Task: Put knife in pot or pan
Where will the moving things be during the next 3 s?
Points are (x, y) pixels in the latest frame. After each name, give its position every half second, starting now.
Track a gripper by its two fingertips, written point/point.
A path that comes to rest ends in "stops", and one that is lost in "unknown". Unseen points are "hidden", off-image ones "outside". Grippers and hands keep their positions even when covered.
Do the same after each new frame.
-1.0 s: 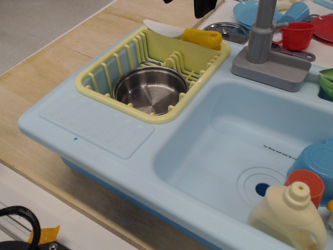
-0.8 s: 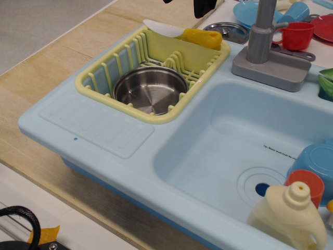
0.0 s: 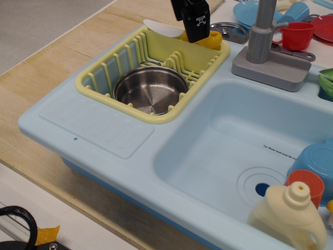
toy knife with yellow handle: (185, 34) (182, 35) (175, 35) (172, 31) (162, 42) (157, 36) (155, 32)
black robot gripper: (199, 40)/(182, 19) (201, 40)/(192, 26) (202, 46)/(196, 31) (204, 44)/(196, 29) (204, 39)/(195, 25) (198, 27)/(188, 13) (194, 21)/(185, 7)

